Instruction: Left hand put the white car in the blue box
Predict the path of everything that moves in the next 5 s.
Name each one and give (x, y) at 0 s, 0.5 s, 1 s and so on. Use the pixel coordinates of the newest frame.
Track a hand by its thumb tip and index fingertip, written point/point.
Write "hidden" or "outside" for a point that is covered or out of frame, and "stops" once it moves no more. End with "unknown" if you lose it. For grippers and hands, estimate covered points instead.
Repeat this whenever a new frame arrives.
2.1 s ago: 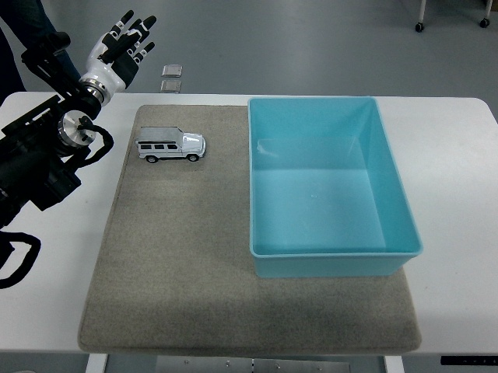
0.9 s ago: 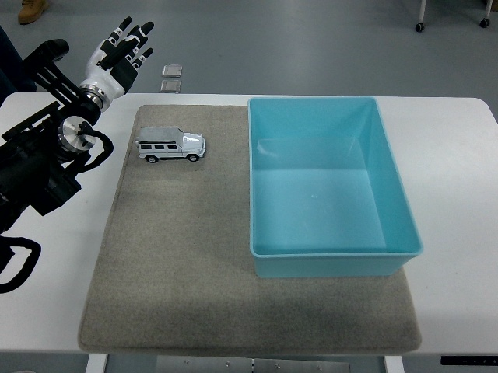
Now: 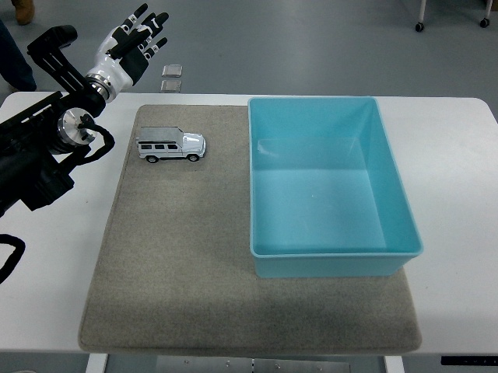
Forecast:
white toy car: (170, 145) (170, 145) (170, 145) (170, 145) (170, 145) (170, 145) (170, 144) (171, 141) (174, 136) (179, 116) (193, 82)
left robot hand: (166, 16)/(146, 6) (187, 51)/(170, 15) (182, 110)/(185, 54) (160, 148)/(183, 95) (158, 161)/(188, 110) (169, 159)/(196, 111) (168, 158)/(193, 119) (170, 151)/(187, 130) (173, 146)/(189, 124) (179, 126)/(194, 104) (191, 94)/(208, 69)

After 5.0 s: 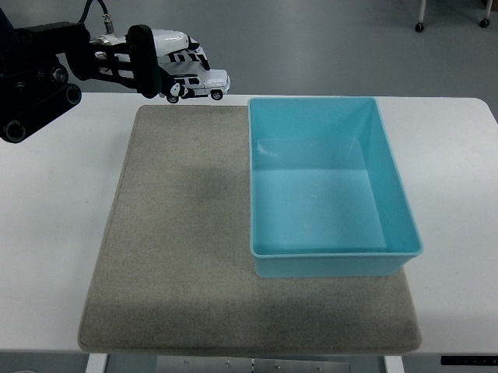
white toy car: (193, 82) (236, 91) (281, 114) (300, 142) (300, 176) stops
left robot hand: (191, 94)/(208, 69) (233, 104)/(253, 79) (277, 128)/(299, 104) (292, 151)/(321, 119) (282, 174)/(325, 122) (267, 152)/(303, 96) (228, 83)/(234, 20) (202, 52)/(184, 4) (175, 26)/(145, 8) (177, 23)/(155, 11) (171, 25)/(150, 14)

